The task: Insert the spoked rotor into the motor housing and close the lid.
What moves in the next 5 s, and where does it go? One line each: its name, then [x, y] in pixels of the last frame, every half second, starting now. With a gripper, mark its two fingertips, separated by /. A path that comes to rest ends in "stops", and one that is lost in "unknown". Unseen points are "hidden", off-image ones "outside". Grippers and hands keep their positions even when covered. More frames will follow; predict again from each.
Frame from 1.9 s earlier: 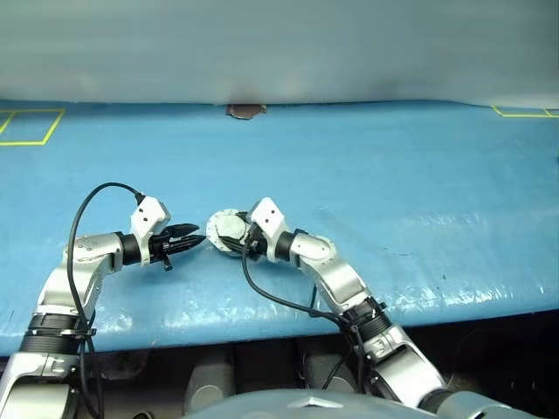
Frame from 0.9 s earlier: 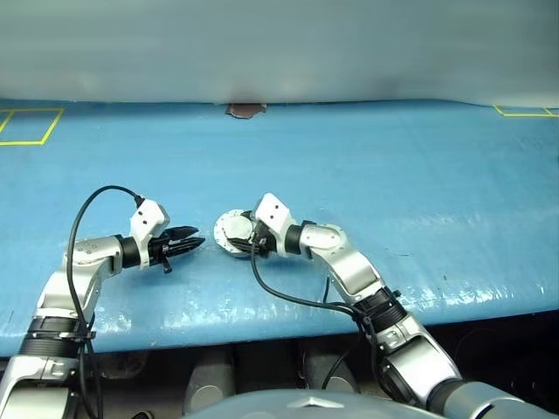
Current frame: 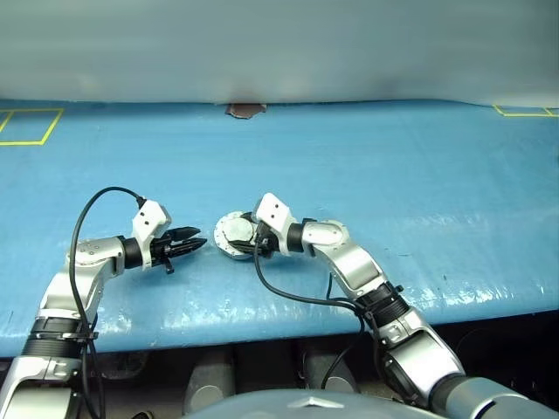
left gripper: [201, 230]/[208, 240] [202, 230]/[209, 240] [203, 232]/[210, 242] [205, 233]/[211, 243] [205, 234]/[211, 244] [206, 234]/[212, 244] [208, 232]/[214, 242] [211, 223]/[218, 232] [217, 226]/[222, 231] [223, 232]/[227, 234] [226, 232]/[229, 234]
right gripper: [239, 216]/[228, 242] [239, 216]/[228, 243] [239, 216]/[229, 243] [239, 216]/[229, 243] [239, 216]/[230, 243] [238, 216]/[230, 243] [239, 216]/[231, 243] [239, 216]/[231, 242] [239, 216]/[230, 242] [241, 216]/[230, 242] [253, 197]/[234, 224]

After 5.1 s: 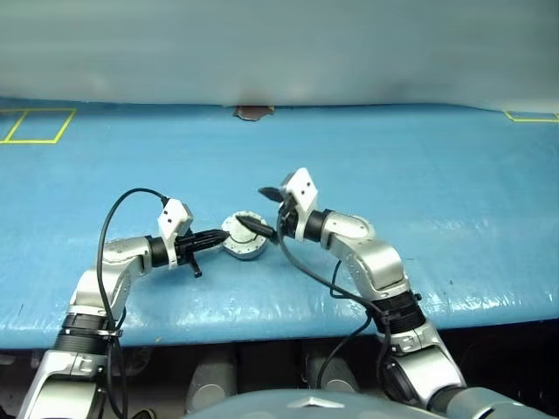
round silver lid: [244, 232] [246, 231] [244, 231] [242, 231] [241, 230] [242, 228] [250, 212] [257, 183] [251, 163] [232, 179] [232, 178]
round motor housing: [245, 238] [247, 237] [245, 237] [243, 237] [242, 236] [243, 234] [251, 218] [257, 189] [252, 170] [233, 184] [233, 183]
left gripper: [226, 231]/[230, 234] [229, 231]/[232, 233] [226, 230]/[230, 232] [224, 229]/[227, 230] [223, 228]/[226, 230] [223, 229]/[226, 229] [216, 213]/[219, 209] [210, 200]/[211, 192] [227, 199]/[224, 186] [232, 194]/[236, 172] [234, 192]/[238, 172]
right gripper: [258, 189]/[235, 216] [269, 221]/[264, 215] [266, 232]/[263, 226] [256, 240]/[249, 230] [257, 239]/[251, 228] [261, 233]/[257, 225] [270, 219]/[267, 211] [277, 194]/[275, 184] [273, 177]/[271, 165] [257, 190]/[253, 178] [257, 189]/[252, 177]

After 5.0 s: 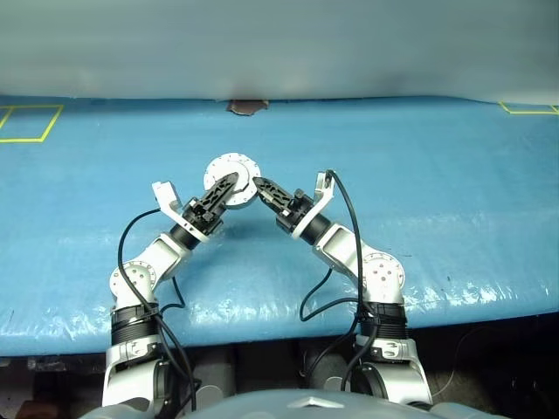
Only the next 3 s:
round silver lid: [232, 178] [234, 181] [171, 179] [160, 181] [148, 184] [145, 187] [149, 185]
round motor housing: [233, 183] [235, 185] [173, 183] [162, 187] [151, 190] [148, 193] [153, 191]
left gripper: [234, 192]/[238, 172] [236, 194]/[239, 175] [176, 186]/[174, 171] [166, 188]/[165, 172] [100, 187]/[95, 172] [234, 194]/[253, 219] [240, 209]/[256, 238]
right gripper: [257, 189]/[252, 177] [258, 190]/[252, 175] [285, 177]/[281, 164] [282, 175]/[279, 161] [277, 178]/[273, 166] [319, 196]/[296, 212] [325, 203]/[304, 219]

